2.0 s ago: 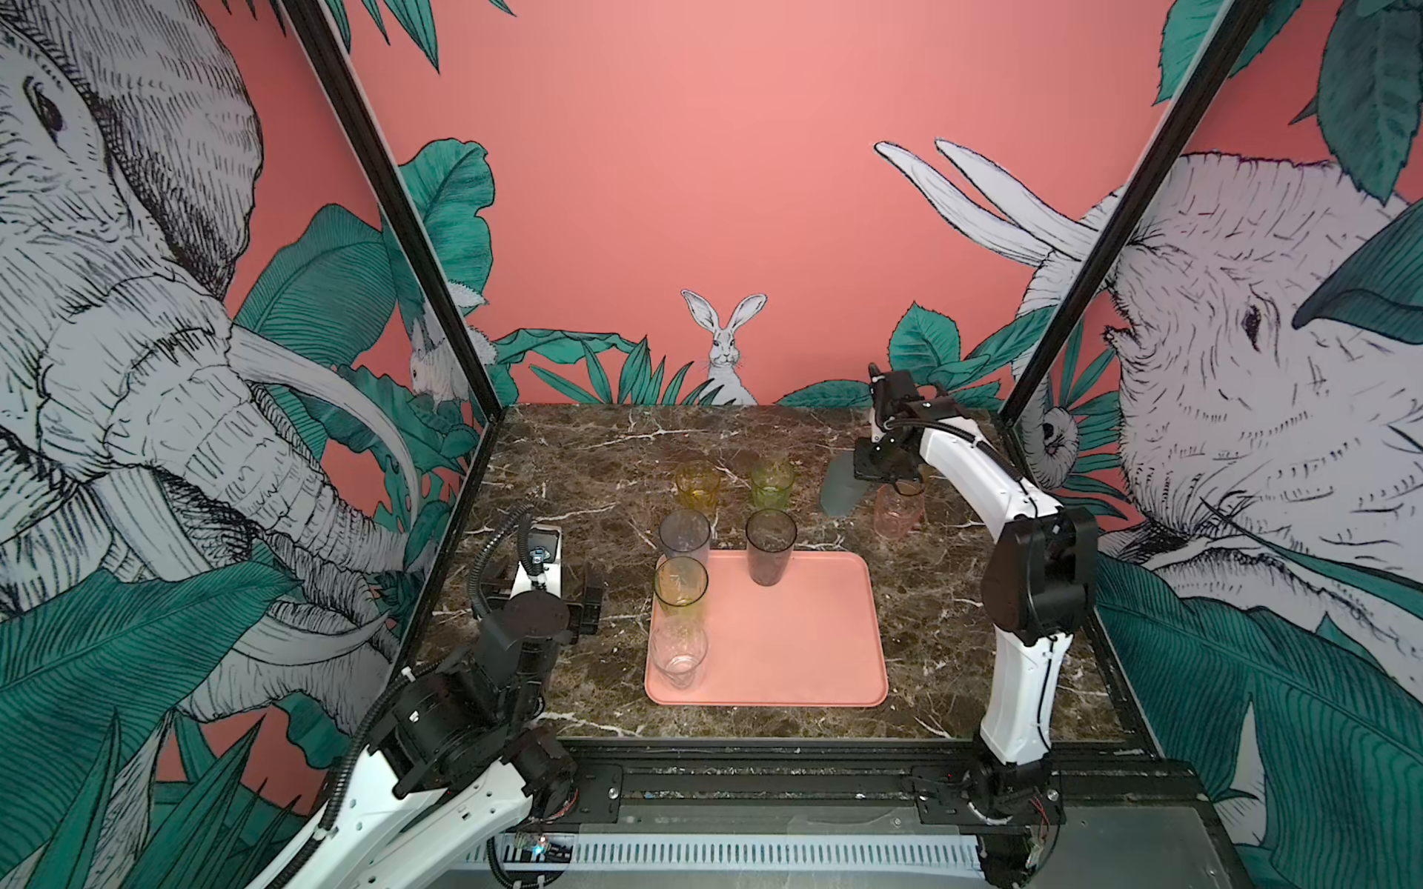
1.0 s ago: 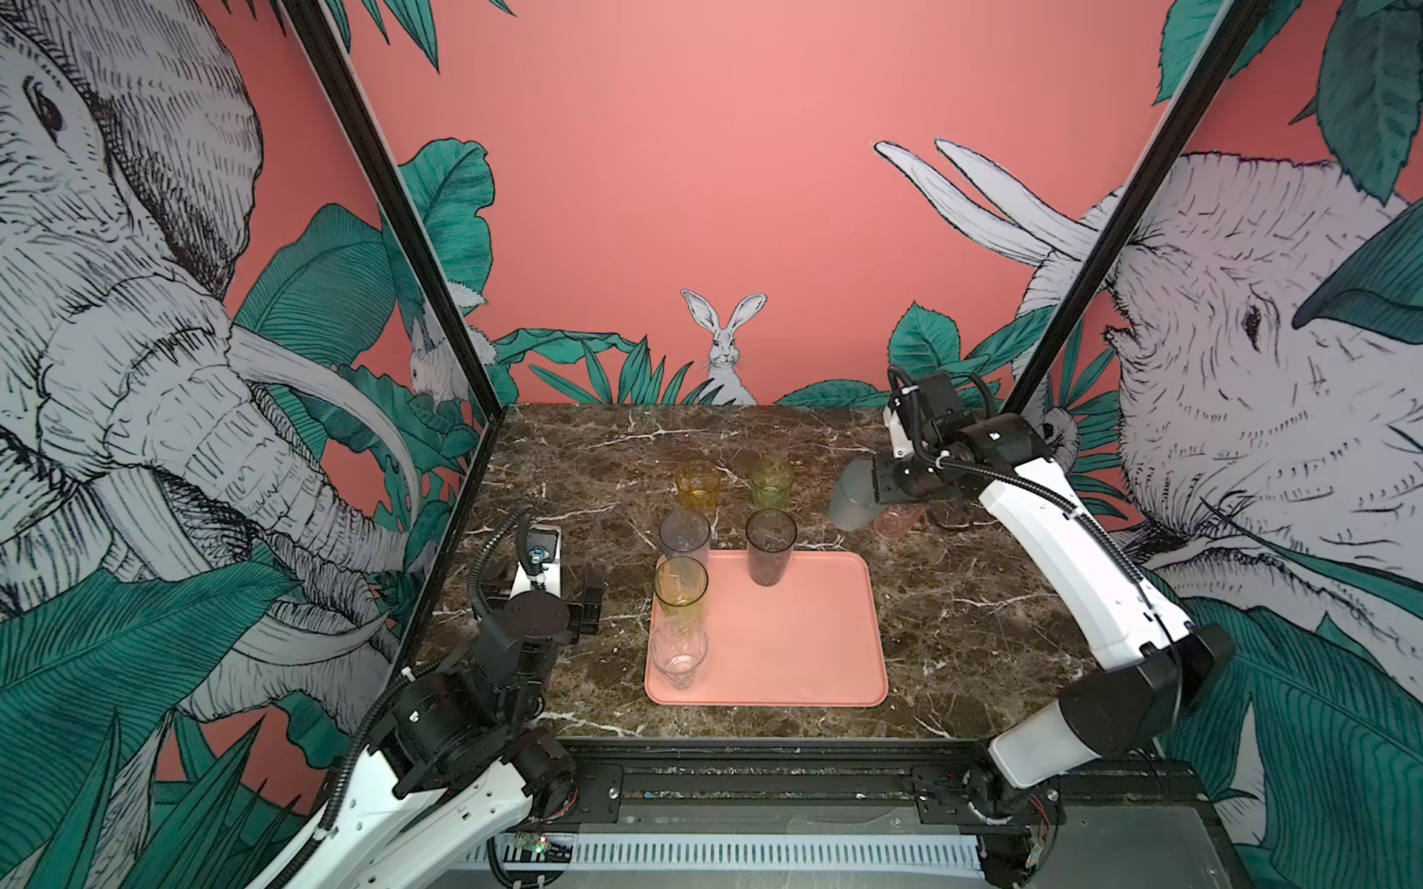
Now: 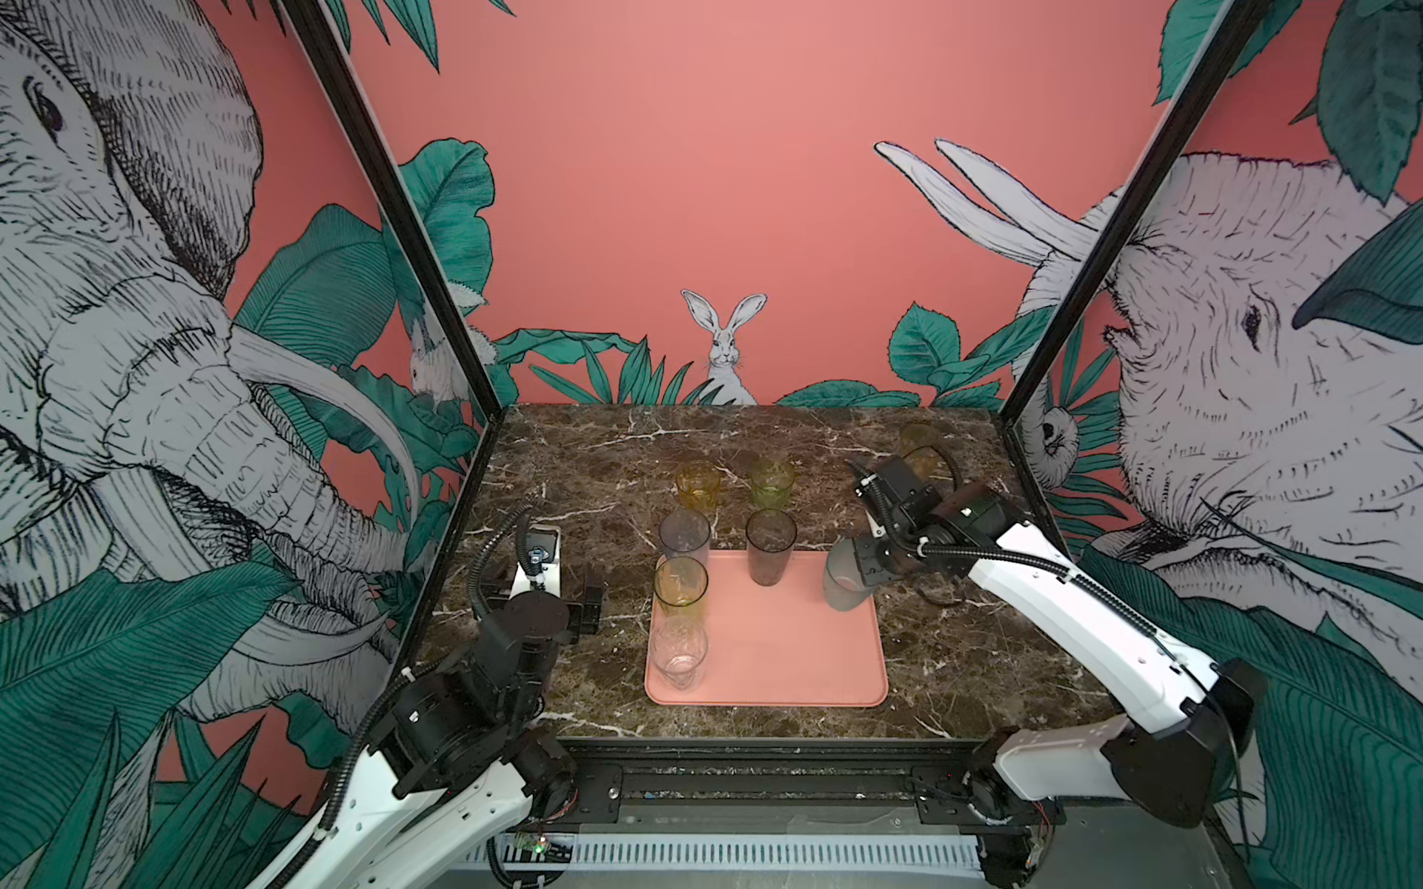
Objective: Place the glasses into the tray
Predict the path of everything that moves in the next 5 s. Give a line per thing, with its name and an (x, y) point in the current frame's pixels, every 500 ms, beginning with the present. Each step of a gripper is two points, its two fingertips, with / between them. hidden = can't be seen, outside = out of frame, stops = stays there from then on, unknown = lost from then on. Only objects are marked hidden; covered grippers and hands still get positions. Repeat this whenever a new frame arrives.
frosted teal glass: (845, 573) (825, 588) (803, 593) (790, 597) (782, 600) stops
robot's right gripper: (873, 563)/(875, 563) (850, 580)/(852, 579) (825, 582)/(827, 582) (808, 589)/(810, 588) (803, 589)/(805, 589) (800, 590)/(802, 589) (797, 589)/(799, 588) (795, 587)/(797, 587) (794, 588)/(797, 587) (788, 588)/(797, 585) (781, 574)/(800, 569)

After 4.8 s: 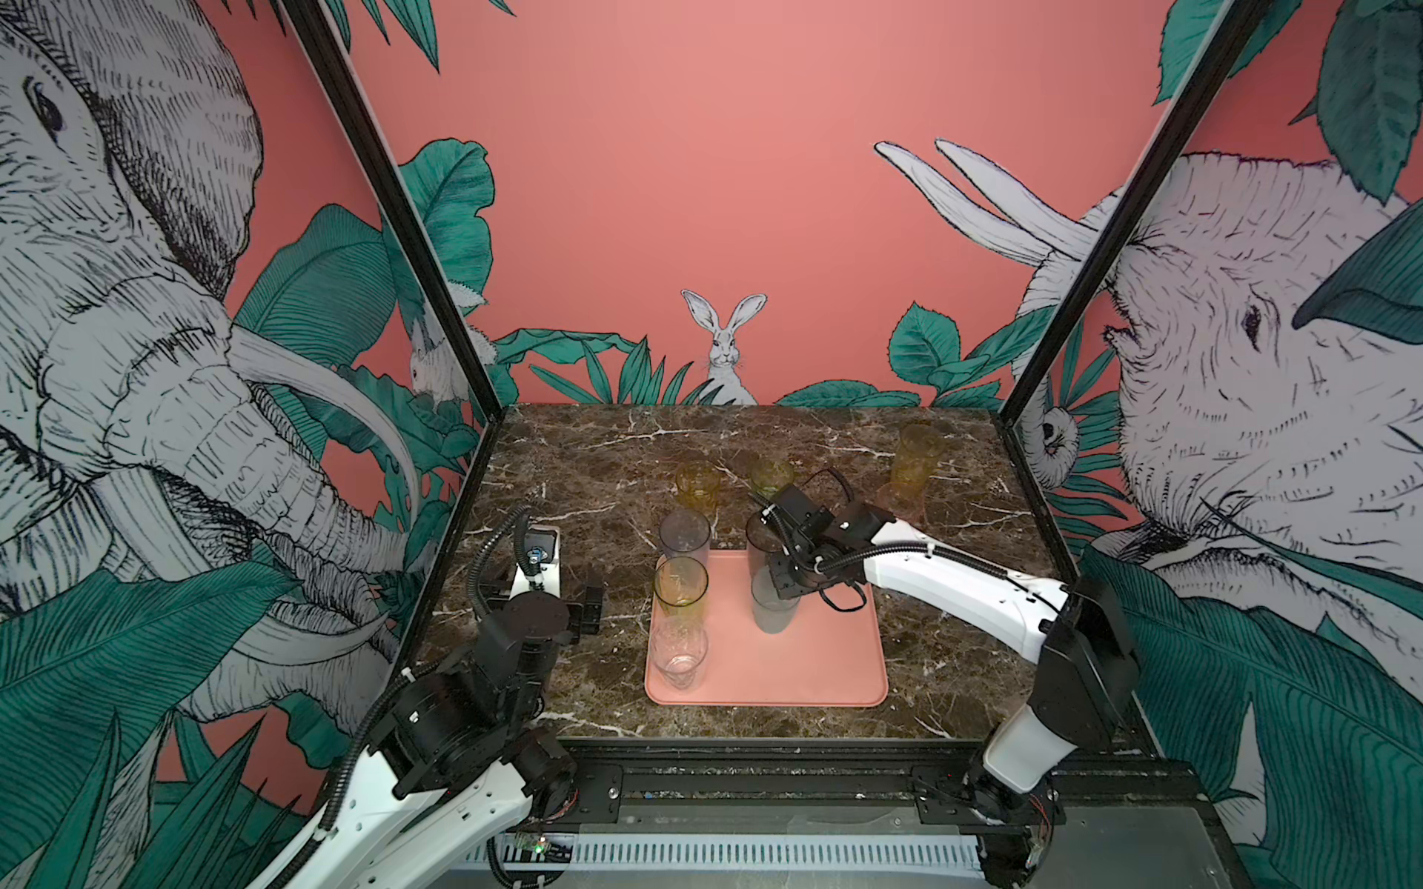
robot's right gripper: (782, 582)/(798, 578) (790, 547)/(813, 540) (827, 491)/(859, 486) (894, 445)/(933, 447) (926, 430)/(965, 441) (938, 428)/(974, 443) (934, 437)/(966, 451) (930, 447)/(958, 459) (931, 449)/(955, 460) (931, 452)/(947, 460) (932, 455)/(942, 459)

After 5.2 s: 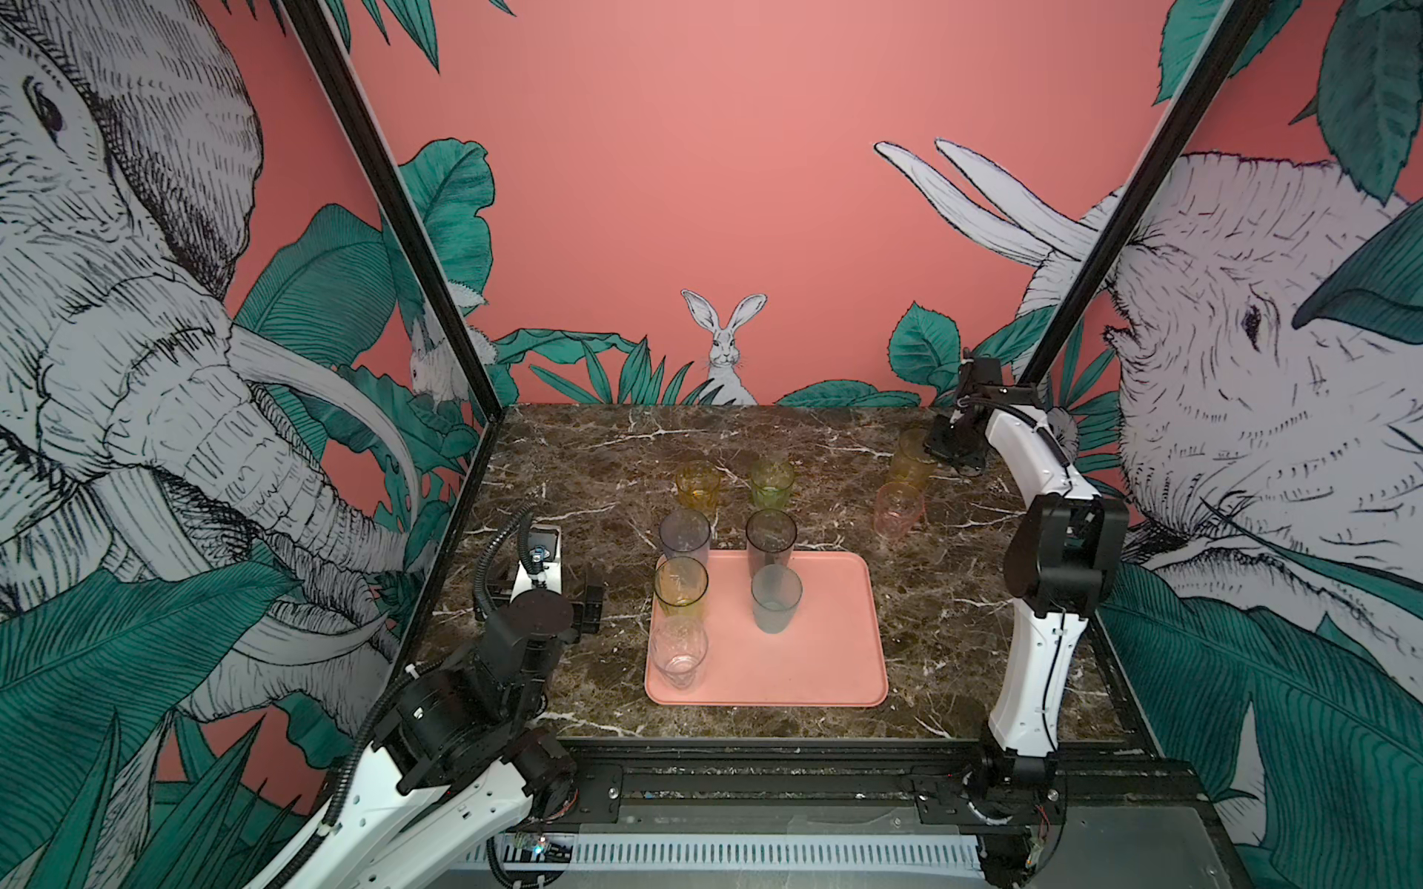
tall amber glass: (912, 460) (909, 460) (916, 453) (936, 422) (933, 436) (923, 474) (908, 522) (896, 562) (887, 616) (832, 636) (794, 651)
robot's right gripper: (934, 456)/(940, 459) (936, 458)/(938, 459) (943, 451)/(946, 452) (968, 419)/(971, 420) (970, 422)/(973, 423) (957, 472)/(960, 473) (944, 517)/(947, 517) (932, 556)/(935, 556) (917, 608)/(920, 607) (854, 626)/(857, 625) (817, 638)/(821, 636)

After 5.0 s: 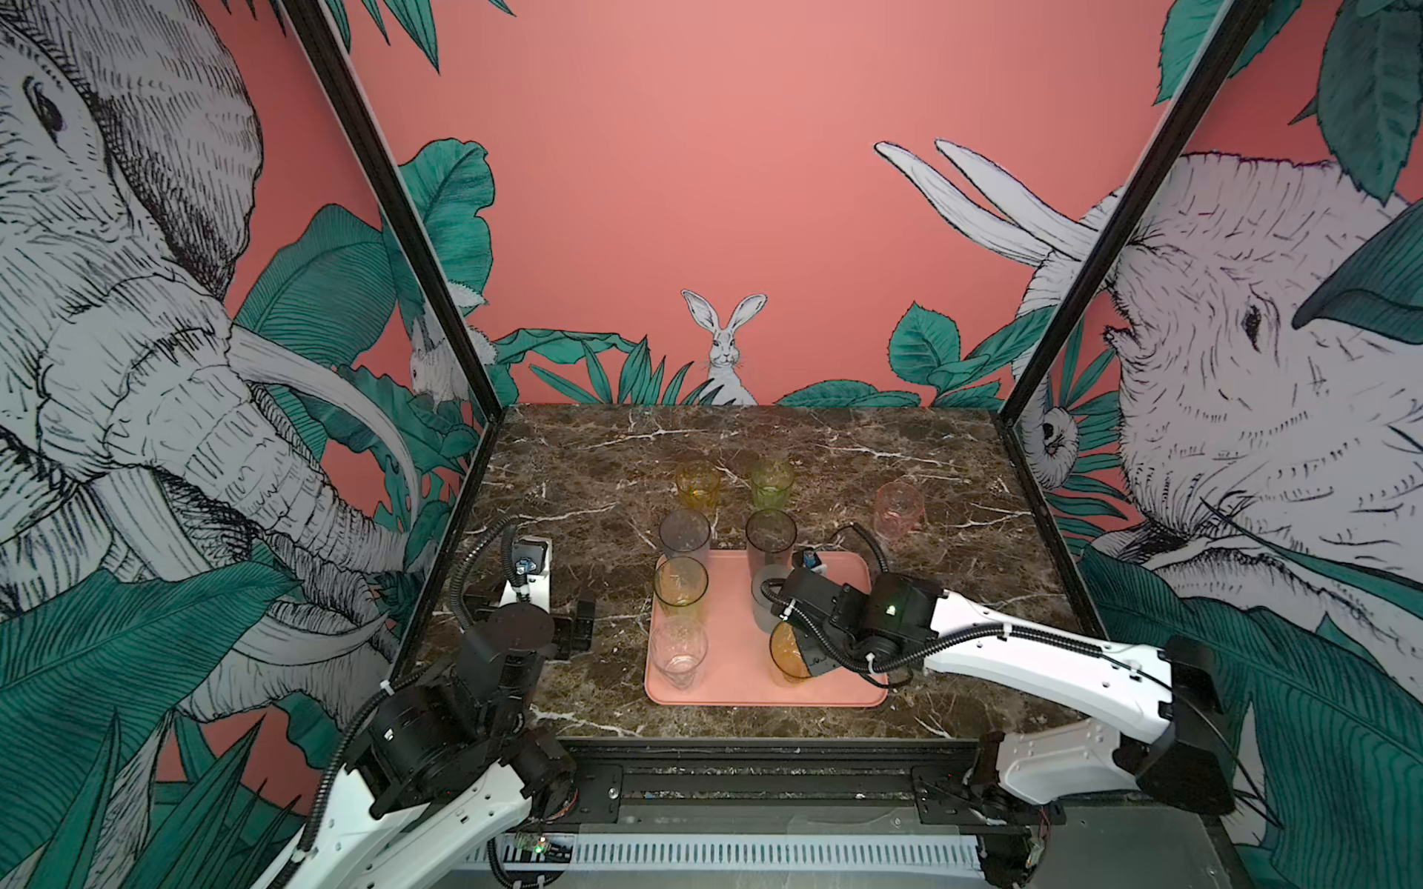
robot's right gripper: (817, 638)/(821, 636) (802, 641)/(806, 640) (799, 641)/(802, 640) (793, 642)/(805, 637) (786, 631)/(807, 623) (778, 573)/(806, 562) (763, 500)/(793, 489) (736, 471)/(765, 460) (718, 467)/(746, 457) (715, 478)/(739, 470) (707, 480)/(730, 472)

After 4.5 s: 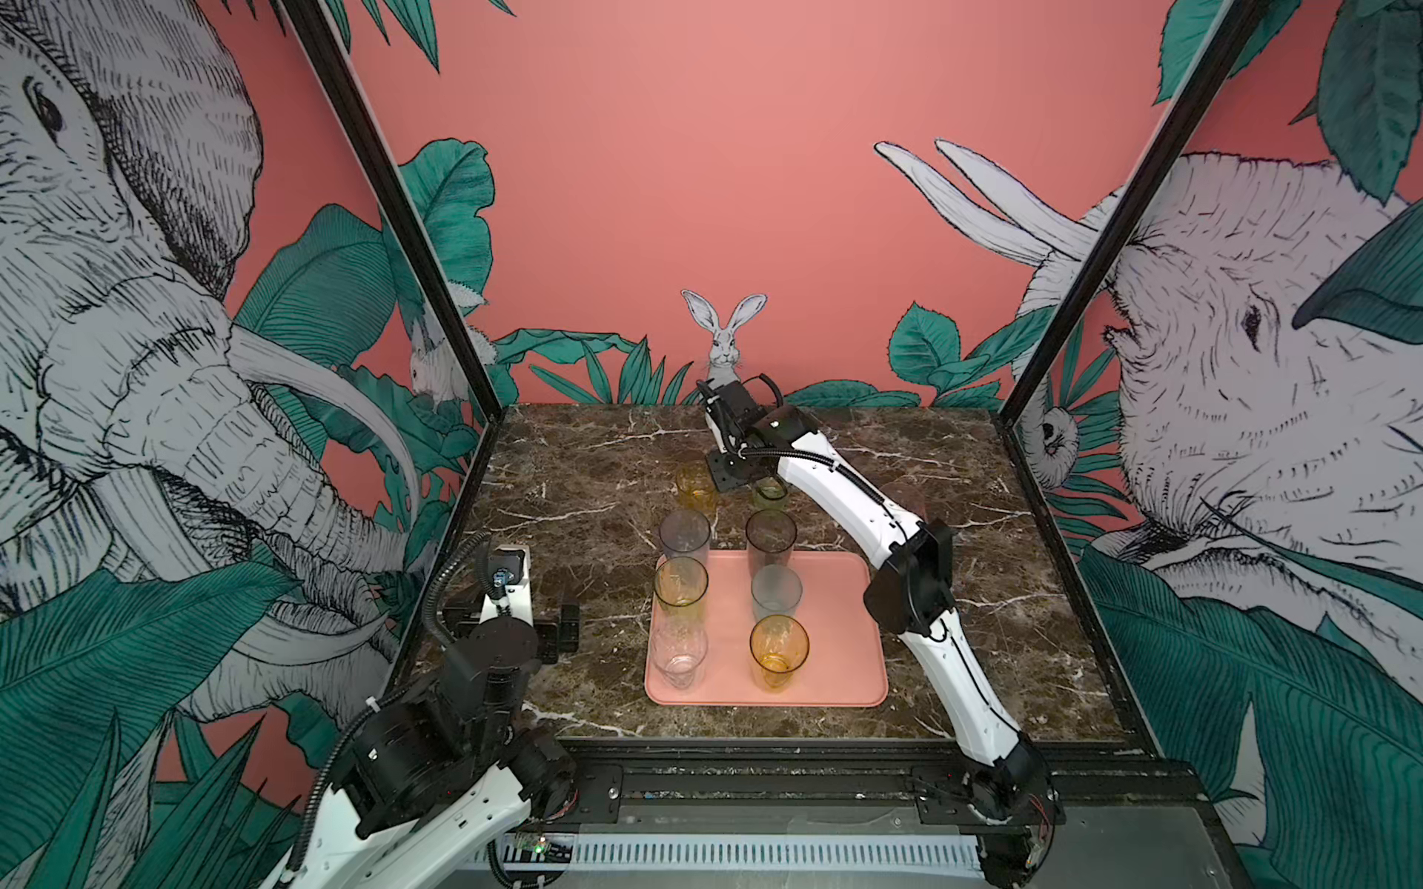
short amber glass: (698, 487) (698, 487) (698, 487) (698, 487) (698, 487) (696, 487) (696, 485) (694, 465) (713, 441) (740, 423) (779, 426)
robot's right gripper: (715, 478)/(739, 470) (707, 480)/(730, 472) (704, 479)/(728, 472) (705, 480)/(726, 476) (709, 479)/(719, 477) (712, 477)/(714, 477) (711, 477)/(714, 477) (714, 453)/(716, 453) (732, 428)/(735, 427) (761, 408)/(763, 407) (806, 414)/(809, 413)

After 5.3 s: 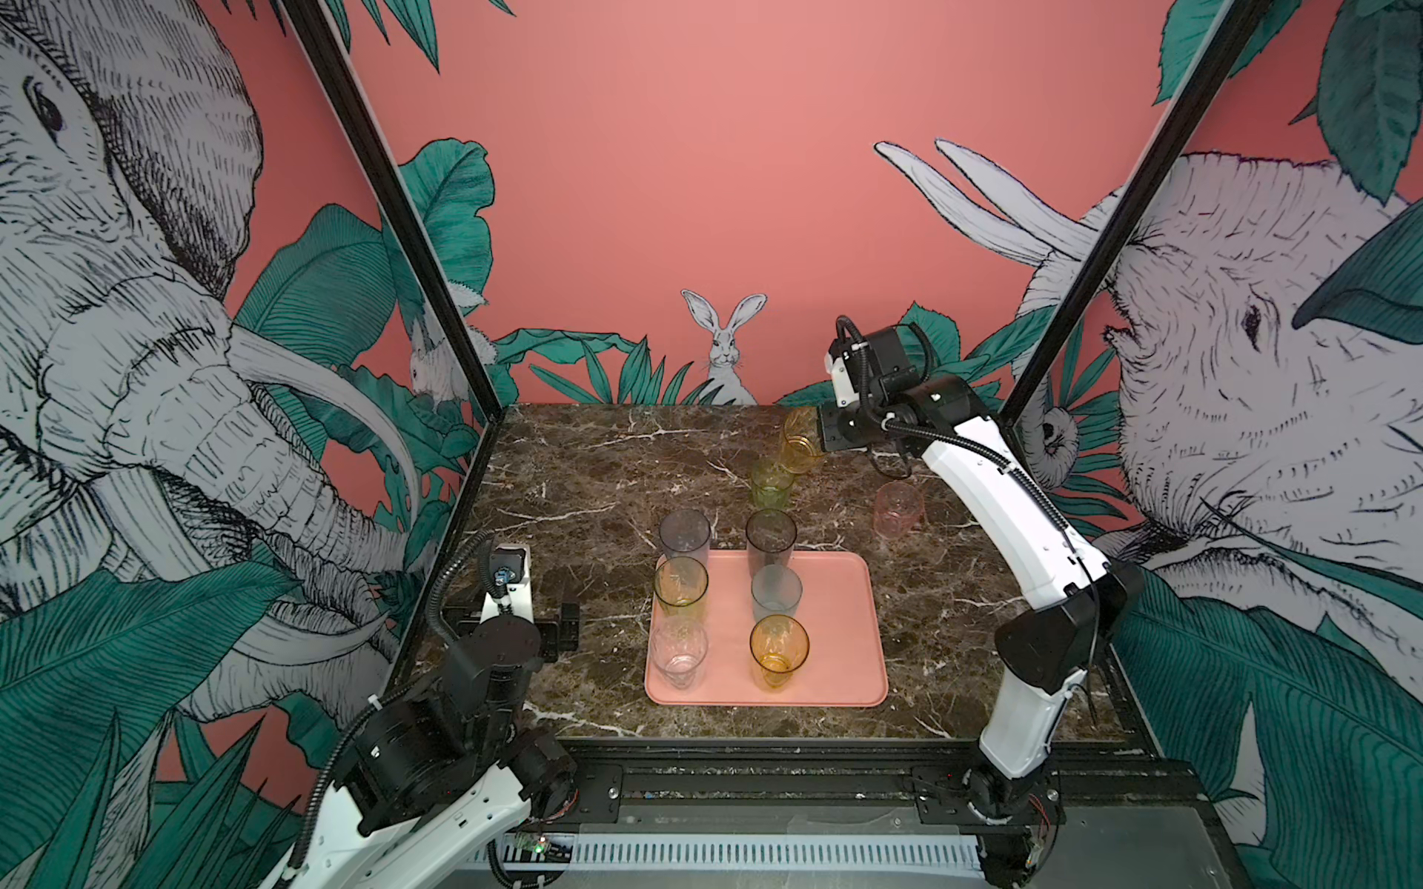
short amber glass: (803, 438) (832, 467) (838, 511) (842, 536) (843, 549) stops
robot's right gripper: (827, 429)/(830, 428) (858, 460)/(860, 460) (864, 503)/(867, 503) (863, 532)/(866, 532) (863, 544)/(865, 544) (865, 546)/(868, 546) (864, 546)/(866, 546) (863, 550)/(866, 550) (856, 551)/(872, 550) (848, 506)/(871, 506) (828, 461)/(851, 462)

